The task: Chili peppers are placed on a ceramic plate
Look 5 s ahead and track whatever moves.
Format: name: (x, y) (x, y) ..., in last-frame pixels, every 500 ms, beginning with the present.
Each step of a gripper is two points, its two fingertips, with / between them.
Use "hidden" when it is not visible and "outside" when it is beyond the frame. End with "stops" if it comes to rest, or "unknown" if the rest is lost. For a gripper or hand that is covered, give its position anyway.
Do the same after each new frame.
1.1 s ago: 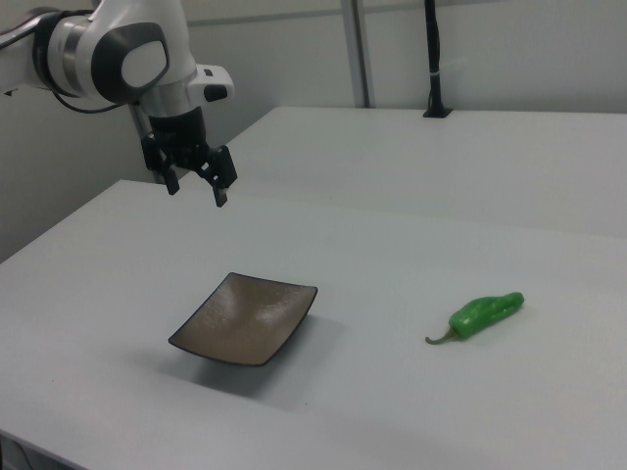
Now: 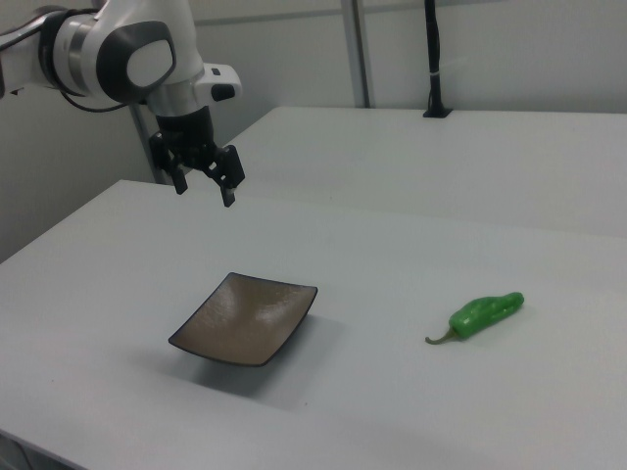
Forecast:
green chili pepper: (481, 315) (481, 315) (481, 315) (481, 315) (481, 315) (481, 315) (481, 315) (481, 315) (483, 317) (461, 303) (414, 277)
gripper: (230, 204)/(186, 193) (269, 192)/(228, 178) (326, 207)/(292, 188) (381, 231)/(350, 207) (429, 257)/(399, 231) (474, 286)/(443, 259) (494, 311)/(463, 283) (503, 327)/(472, 299) (496, 325)/(480, 311) (490, 319)/(476, 307) (430, 283)/(416, 273)

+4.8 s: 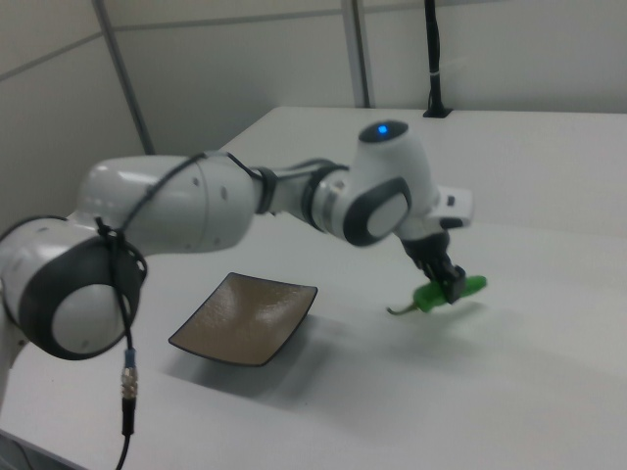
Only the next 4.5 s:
green chili pepper: (443, 293) (363, 252) (292, 238) (252, 271) (226, 299) (229, 315) (231, 326) stops
gripper: (455, 301)/(442, 290) (376, 259)/(362, 251) (304, 246)/(289, 238) (261, 270)/(243, 265) (240, 309)/(222, 304) (241, 325)/(224, 321) (250, 327)/(218, 319) (255, 302)/(215, 292) (230, 233)/(192, 223) (188, 199)/(148, 192)

